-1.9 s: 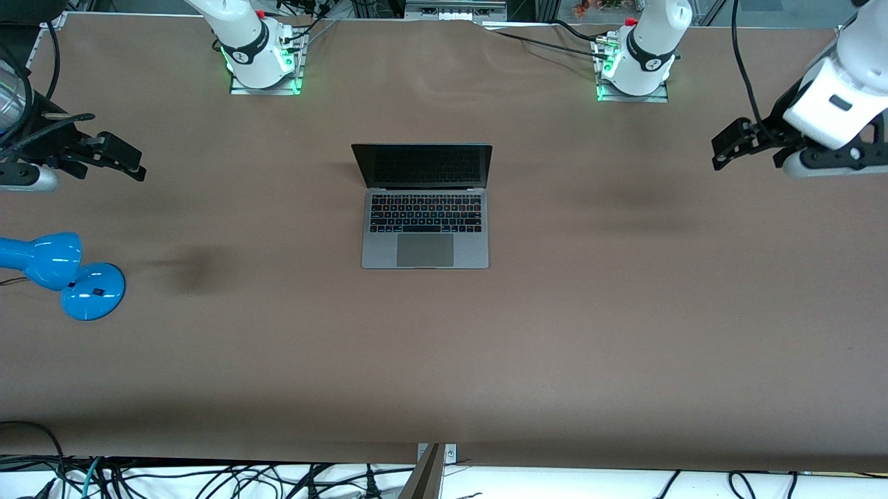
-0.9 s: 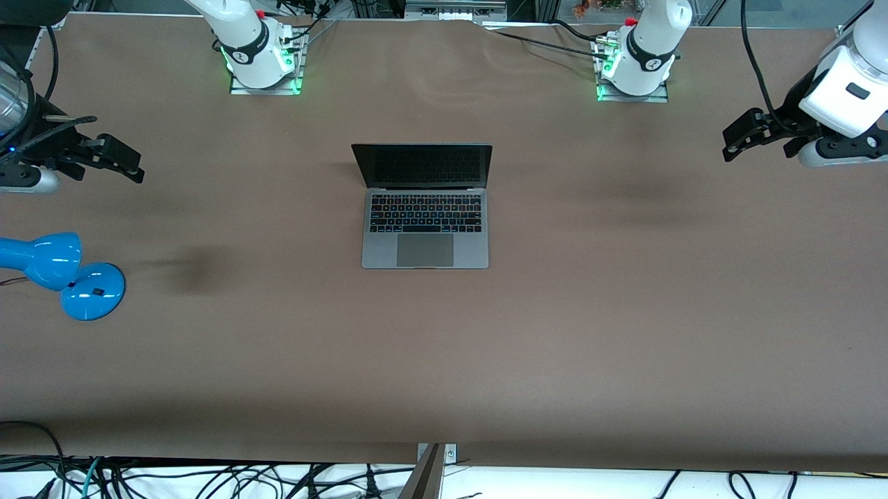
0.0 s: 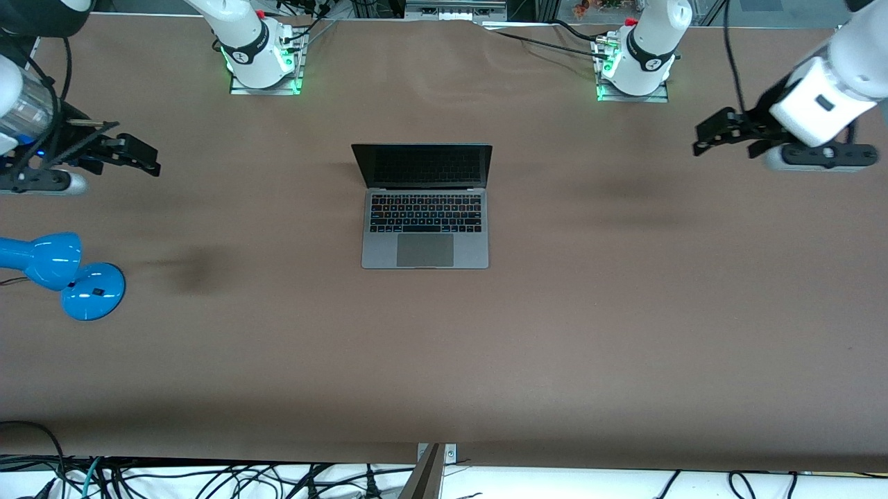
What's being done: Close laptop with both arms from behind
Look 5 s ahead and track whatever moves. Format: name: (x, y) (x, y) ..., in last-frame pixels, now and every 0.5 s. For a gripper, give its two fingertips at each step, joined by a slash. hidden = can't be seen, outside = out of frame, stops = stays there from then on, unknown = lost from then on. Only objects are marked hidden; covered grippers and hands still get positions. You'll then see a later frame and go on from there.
robot's left gripper: (696, 150)/(747, 152) (629, 141)/(679, 145) (572, 146)/(619, 147) (530, 144)/(575, 144) (515, 133)/(540, 134) (504, 119)/(504, 119) (485, 124)/(486, 124) (482, 132)/(483, 132) (480, 139)/(480, 139) (476, 146)/(477, 146) (477, 154)/(477, 154)
robot's right gripper: (104, 170)/(157, 172) (160, 168)/(210, 164) (229, 156)/(275, 150) (307, 132)/(321, 131) (337, 126)/(338, 126) (349, 125)/(349, 125) (355, 133)/(356, 133) (363, 144)/(363, 144) (362, 150)/(363, 150) stops

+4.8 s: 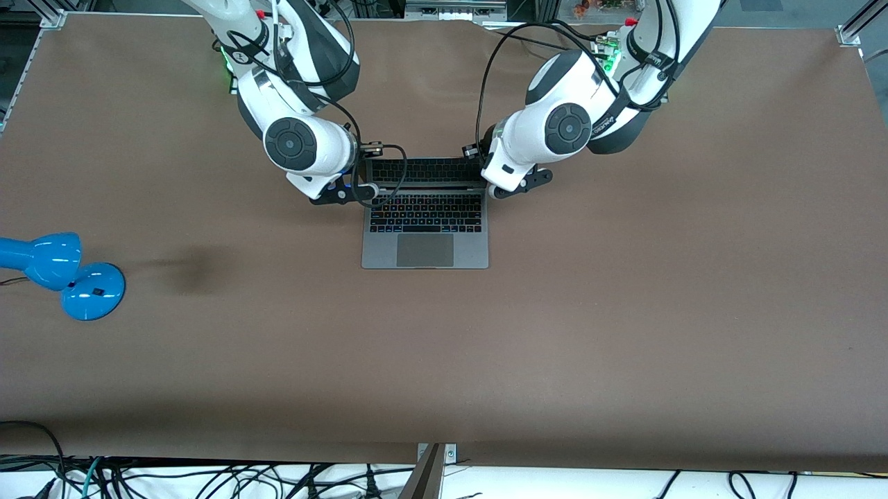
robot's left gripper: (476, 148)/(476, 148) (477, 162)/(478, 162) (479, 172)/(479, 172) (479, 178)/(480, 178) (481, 189)/(482, 189) (481, 199)/(481, 199) (480, 209)/(480, 209) (480, 217)/(481, 217) (480, 224)/(480, 224) (480, 232)/(480, 232) (477, 238)/(478, 238)
robot's right gripper: (360, 154)/(361, 154) (361, 157)/(362, 157) (361, 166)/(362, 166) (356, 178)/(357, 178) (355, 190)/(355, 190) (357, 202)/(357, 202) (356, 212)/(356, 212) (356, 224)/(357, 224) (359, 238)/(360, 237) (363, 251)/(363, 251) (365, 256)/(366, 255)

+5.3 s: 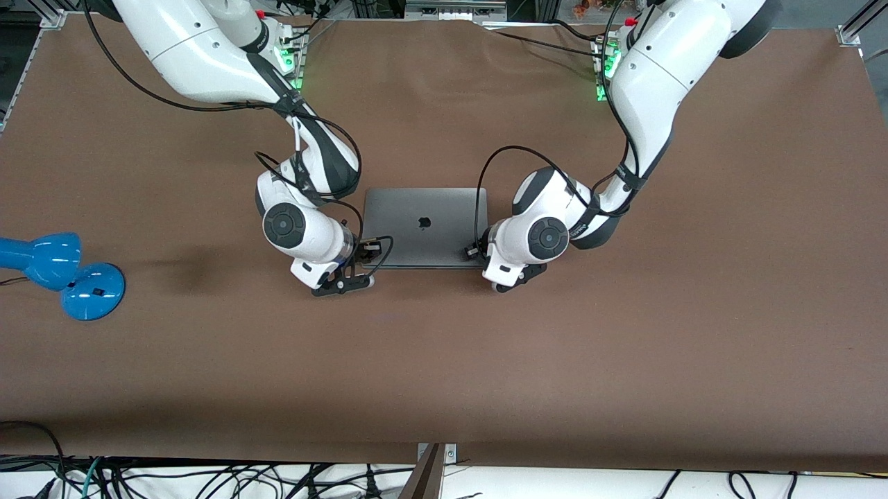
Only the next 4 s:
robot's left gripper: (477, 243)/(478, 242) (478, 245)/(478, 245) (478, 248)/(478, 248) (490, 251)/(510, 243) (524, 235)/(565, 224) (586, 219)/(634, 211) (627, 206)/(679, 202) (665, 181)/(719, 181) (699, 158)/(755, 162)
robot's right gripper: (366, 260)/(366, 260) (364, 263)/(364, 263) (365, 265)/(365, 265) (364, 269)/(367, 269) (340, 259)/(354, 256) (242, 219)/(276, 216) (161, 189)/(213, 192) (109, 175)/(164, 178) (87, 165)/(144, 166)

